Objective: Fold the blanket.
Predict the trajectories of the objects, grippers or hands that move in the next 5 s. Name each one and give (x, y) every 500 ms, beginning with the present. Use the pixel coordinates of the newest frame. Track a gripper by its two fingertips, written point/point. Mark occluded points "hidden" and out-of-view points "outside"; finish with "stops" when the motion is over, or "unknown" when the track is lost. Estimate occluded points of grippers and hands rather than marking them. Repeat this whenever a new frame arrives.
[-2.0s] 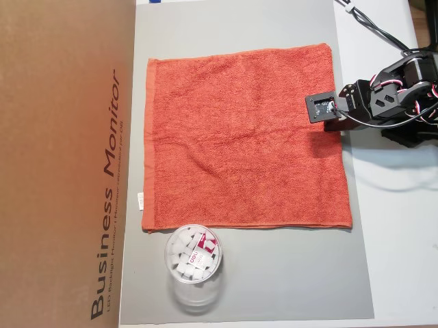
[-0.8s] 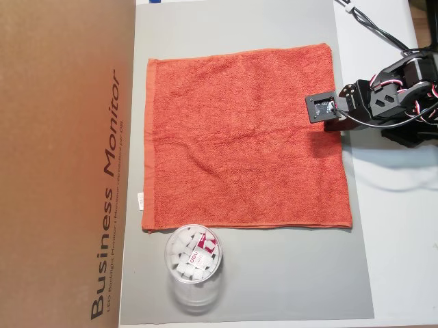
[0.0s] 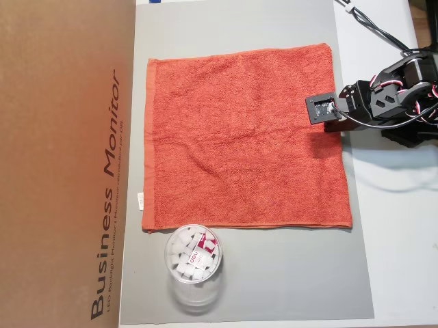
gripper: (325, 128)/(325, 128) (323, 123)/(323, 123) (325, 116)/(325, 116) (321, 109)/(321, 109) (322, 116)/(322, 116) (321, 107)/(321, 107) (315, 101)/(315, 101) (309, 104)/(309, 104) (317, 128)/(317, 128) (331, 153)/(331, 153) (340, 166)/(340, 166)

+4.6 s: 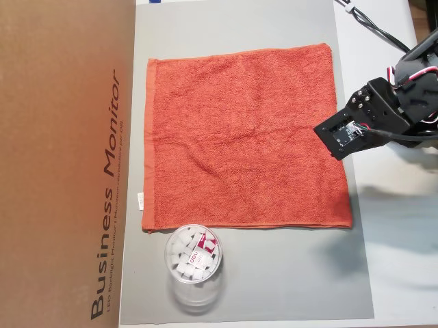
gripper: (330, 154)/(330, 154) (344, 169)/(344, 169) (358, 181)/(358, 181) (355, 184)/(346, 178) (361, 190)/(347, 181) (361, 191)/(344, 180) (377, 204)/(344, 189) (372, 216)/(340, 204) (363, 219)/(333, 206) (363, 226)/(333, 216) (360, 228)/(330, 217)

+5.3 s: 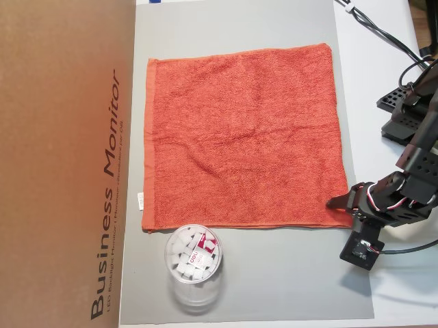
orange-red towel: (245, 139) (245, 139) (245, 139) (250, 142) (252, 143) (251, 142) (250, 142) (248, 139) (241, 134) (232, 127) (226, 118)
gripper: (359, 221)/(331, 210) (358, 221)/(336, 212) (354, 216)/(333, 207) (347, 223)/(339, 220) (344, 222)/(343, 222) (334, 216)/(333, 216) (334, 214)/(333, 214) (335, 201)/(334, 200) (315, 160)/(314, 160) (291, 122)/(290, 121) (269, 69)/(268, 68)

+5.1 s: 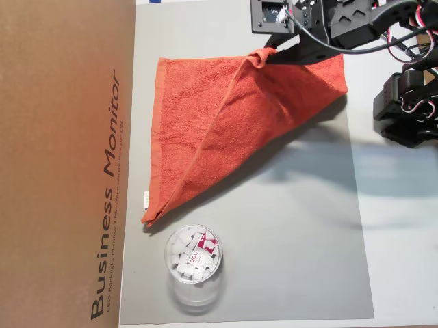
orange-red towel: (225, 116) (223, 107) (220, 99) (209, 88) (199, 82) (194, 75) (193, 77) (194, 78) stops
gripper: (261, 59)/(261, 58) (230, 38)/(230, 37) (201, 23)/(201, 23) (184, 16)/(185, 15) (167, 13)/(167, 12) (165, 4)/(165, 3) (163, 14)/(163, 14) (164, 20)/(165, 20) (160, 28)/(161, 27) (157, 33)/(167, 16) (170, 40)/(170, 40)

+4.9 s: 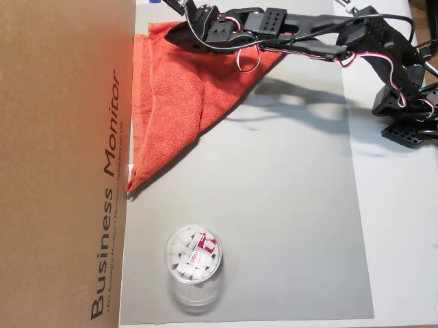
gripper: (164, 36)/(164, 35) (198, 38)/(198, 38) (253, 21)/(253, 21) (293, 23)/(306, 25) (307, 17)/(319, 25) (307, 21)/(318, 29) (303, 25)/(315, 33) (293, 14)/(304, 22) (295, 20)/(306, 26) (293, 25)/(295, 26) (291, 19)/(292, 20)

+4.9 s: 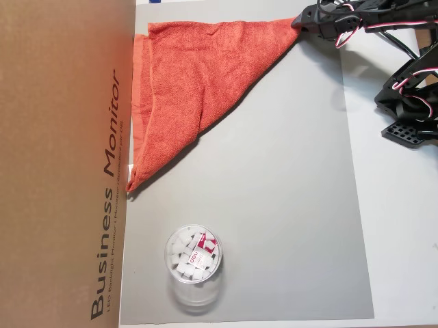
orange-red towel: (196, 81) (199, 79) (202, 78) (205, 78) (208, 78) (207, 78) (200, 82) (192, 89) (188, 93) (184, 97) (181, 101)
gripper: (292, 24)/(293, 25) outside/(290, 0) outside outside outside outside outside (223, 15)/(223, 14) (186, 40)/(186, 39) (161, 78)/(161, 78) (149, 122)/(149, 121)

